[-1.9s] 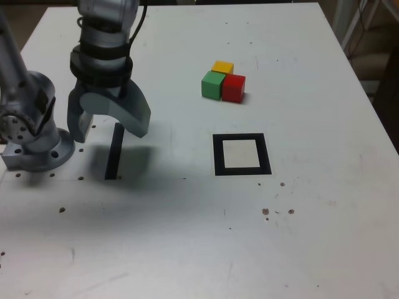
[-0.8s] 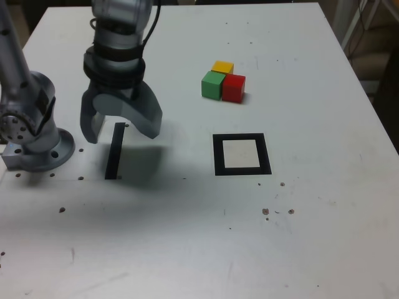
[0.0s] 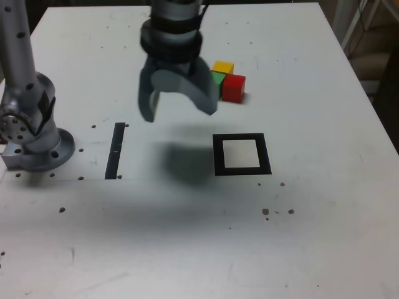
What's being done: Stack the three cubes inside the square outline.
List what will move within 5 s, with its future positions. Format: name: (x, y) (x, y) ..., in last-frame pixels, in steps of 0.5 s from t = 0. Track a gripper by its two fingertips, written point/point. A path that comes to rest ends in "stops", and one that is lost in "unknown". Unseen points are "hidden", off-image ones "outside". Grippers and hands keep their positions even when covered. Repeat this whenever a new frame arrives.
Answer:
gripper: (208, 126)/(155, 115) (231, 108)/(180, 99) (254, 93)/(204, 84) (264, 86)/(219, 80) (267, 84)/(227, 83) (266, 76)/(238, 85) (254, 91)/(230, 98) (260, 93)/(237, 101) (254, 92)/(236, 98) (245, 99)/(237, 102) (245, 99)/(237, 102)

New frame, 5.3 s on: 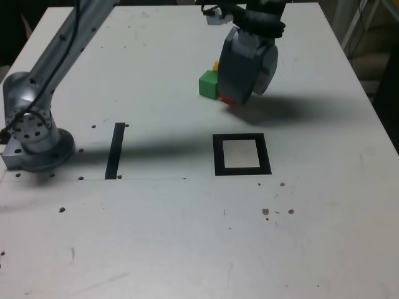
red cube: (233, 91) (234, 95) (233, 108) (233, 127) (237, 134) (239, 141) (239, 144) stops
gripper: (247, 99)/(237, 102) (249, 103)/(234, 104) (242, 122)/(222, 119) (240, 143)/(220, 139) (244, 153)/(224, 148) (246, 160)/(226, 155) (271, 166)/(220, 154) (270, 157)/(219, 146) (262, 131)/(210, 120) (252, 107)/(199, 92) (239, 84)/(190, 72)

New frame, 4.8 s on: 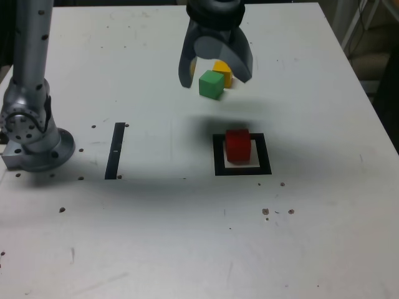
yellow cube: (223, 74) (223, 74) (223, 74) (223, 74) (223, 74) (222, 74) (221, 72) (228, 60) (232, 67) (233, 94) (233, 109)
gripper: (243, 95)/(193, 83) (239, 76)/(193, 63) (242, 69)/(200, 56) (244, 76)/(206, 62) (235, 81)/(211, 71) (230, 78)/(214, 72) (231, 78)/(215, 72) (240, 64)/(223, 57) (247, 65)/(228, 58) (247, 96)/(225, 90) (243, 112)/(220, 106)

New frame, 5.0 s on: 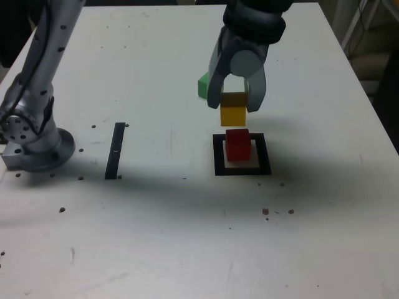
yellow cube: (233, 109) (236, 119) (238, 124) (240, 127) stops
gripper: (243, 112)/(220, 106) (244, 123)/(223, 117) (273, 131)/(223, 115) (273, 128)/(223, 112) (253, 98)/(203, 82) (229, 85)/(184, 61) (225, 87)/(185, 61) (225, 104)/(191, 79) (211, 99)/(195, 87) (211, 97)/(197, 88) (217, 95)/(203, 86)

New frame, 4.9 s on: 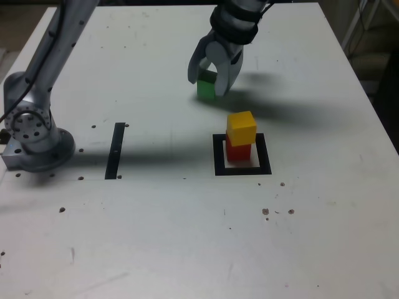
green cube: (209, 84) (220, 76) (231, 75) (238, 84) (236, 100) (237, 103) (239, 106) stops
gripper: (217, 95)/(203, 85) (223, 85)/(208, 75) (243, 85)/(225, 77) (249, 95)/(229, 89) (245, 109)/(225, 103) (246, 114)/(226, 107) (278, 123)/(224, 105) (278, 121)/(223, 103) (256, 90)/(195, 75) (179, 91)/(121, 73) (146, 120)/(91, 104)

